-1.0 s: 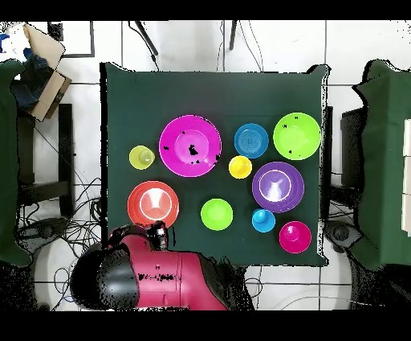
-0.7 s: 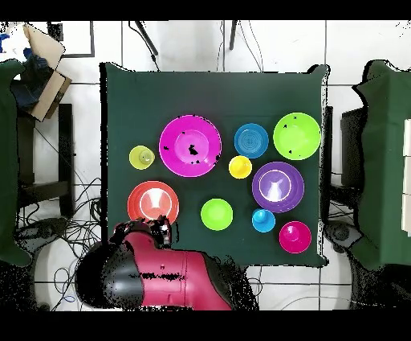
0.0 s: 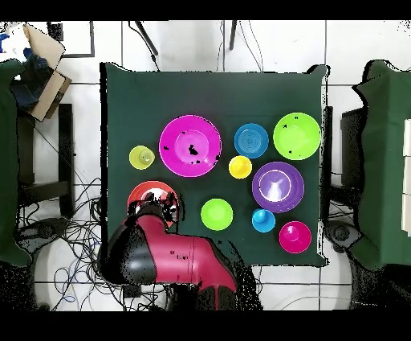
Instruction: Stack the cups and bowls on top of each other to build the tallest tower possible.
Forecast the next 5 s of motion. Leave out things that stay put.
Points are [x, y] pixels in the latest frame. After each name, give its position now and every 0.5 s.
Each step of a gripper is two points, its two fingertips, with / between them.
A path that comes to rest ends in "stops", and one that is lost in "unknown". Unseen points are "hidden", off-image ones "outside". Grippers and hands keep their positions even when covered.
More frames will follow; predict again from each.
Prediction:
gripper: [155, 193]/[170, 193] [156, 201]/[170, 201] [162, 203]/[176, 203] [182, 201]/[195, 204] [185, 201]/[198, 204] [188, 204]/[201, 207] [204, 209]/[217, 212] [213, 214]/[226, 217] [216, 214]/[228, 218] [220, 214]/[233, 218] [220, 214]/[233, 218]

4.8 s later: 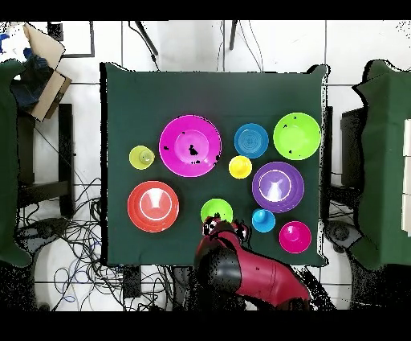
gripper: [220, 214]/[233, 217] [221, 215]/[234, 218] [225, 218]/[238, 222] [224, 220]/[237, 223] [224, 220]/[237, 223] [224, 220]/[237, 223] [222, 224]/[235, 227] [234, 243]/[247, 246] [255, 251]/[268, 256] [234, 236]/[247, 238] [234, 229]/[247, 231]

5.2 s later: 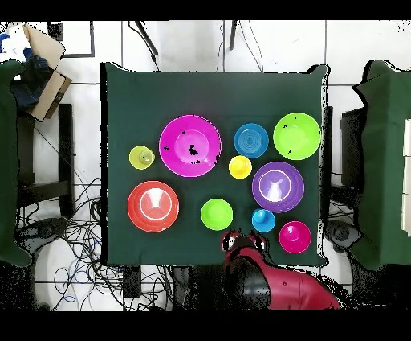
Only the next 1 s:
gripper: [235, 227]/[248, 229] [258, 226]/[272, 230] [249, 238]/[263, 240]

